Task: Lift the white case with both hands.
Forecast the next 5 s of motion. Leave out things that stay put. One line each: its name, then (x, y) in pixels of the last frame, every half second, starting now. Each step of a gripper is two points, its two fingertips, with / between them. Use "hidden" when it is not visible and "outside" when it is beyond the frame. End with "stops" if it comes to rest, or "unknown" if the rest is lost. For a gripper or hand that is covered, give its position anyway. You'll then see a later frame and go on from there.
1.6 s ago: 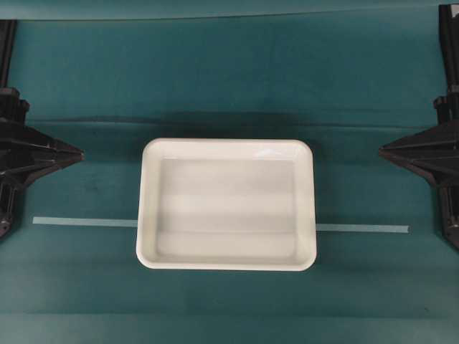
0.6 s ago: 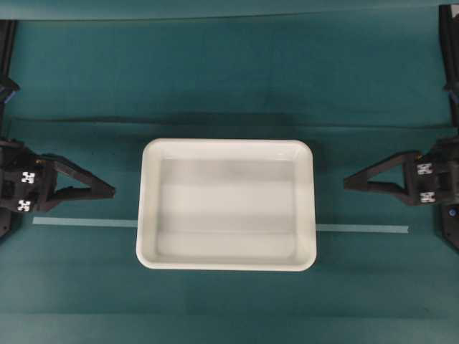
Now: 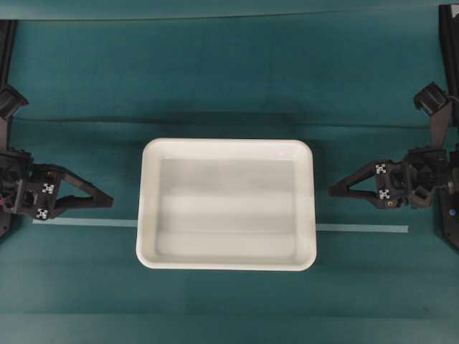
robot's left gripper: (115, 201)/(116, 201) (107, 191)/(118, 200) (110, 192)/(122, 197) (125, 195)/(140, 201) (143, 195)/(160, 201) (145, 194)/(162, 200) (145, 195)/(160, 200) (148, 198)/(151, 199) (148, 196)/(151, 196) (147, 192)/(150, 192) (139, 184)/(142, 184)
robot's right gripper: (327, 189)/(330, 190) (318, 186)/(332, 188) (317, 184)/(333, 187) (310, 194)/(328, 197) (300, 196)/(319, 199) (296, 191)/(316, 199) (296, 196)/(313, 203) (301, 197)/(306, 199) (299, 199)/(304, 202) (305, 195)/(309, 198) (315, 194)/(319, 198)

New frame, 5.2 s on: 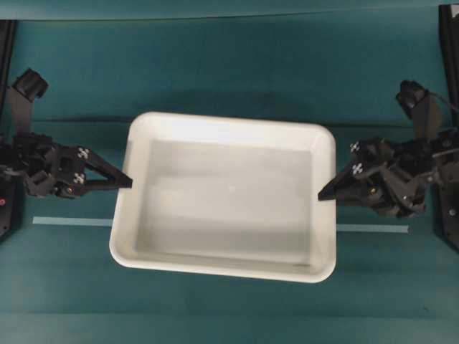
white plastic case: (227, 196) (232, 183) (236, 171) (238, 158) (238, 151) (239, 155) (238, 167) (234, 179) (227, 187) (225, 193) (226, 197)
robot's left gripper: (135, 182)/(137, 181) (133, 171)/(134, 170) (132, 155)/(133, 154) (117, 135)/(118, 133) (112, 129)/(113, 127) (114, 131)/(115, 129) (136, 167)/(139, 166) (138, 175)/(141, 175) (135, 186)/(138, 186) (133, 190)/(136, 189) (137, 194)/(140, 194)
robot's right gripper: (318, 190)/(322, 194) (333, 169)/(337, 174) (347, 158)/(350, 163) (366, 142)/(368, 148) (372, 136)/(374, 142) (371, 135)/(373, 141) (344, 163)/(348, 166) (330, 173)/(335, 176) (313, 182)/(319, 184) (306, 187)/(312, 189) (308, 192)/(314, 194)

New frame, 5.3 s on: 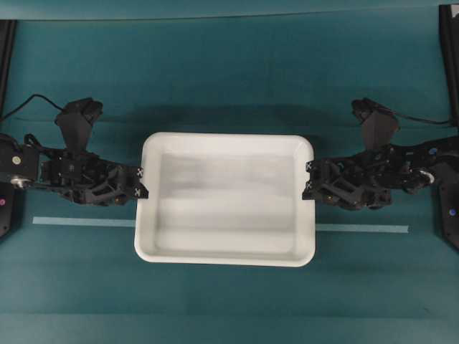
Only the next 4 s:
robot's left gripper: (136, 196)/(139, 195) (136, 196)/(139, 196) (126, 198)/(148, 195) (127, 197)/(161, 196) (128, 184)/(156, 190) (125, 173)/(145, 185) (123, 161)/(135, 187) (113, 141)/(116, 180) (87, 116)/(81, 172)
robot's right gripper: (306, 194)/(312, 195) (306, 195)/(312, 197) (297, 195)/(326, 201) (292, 193)/(324, 200) (307, 182)/(331, 185) (306, 174)/(324, 164) (308, 164)/(319, 143) (325, 160)/(330, 121) (356, 158)/(357, 101)

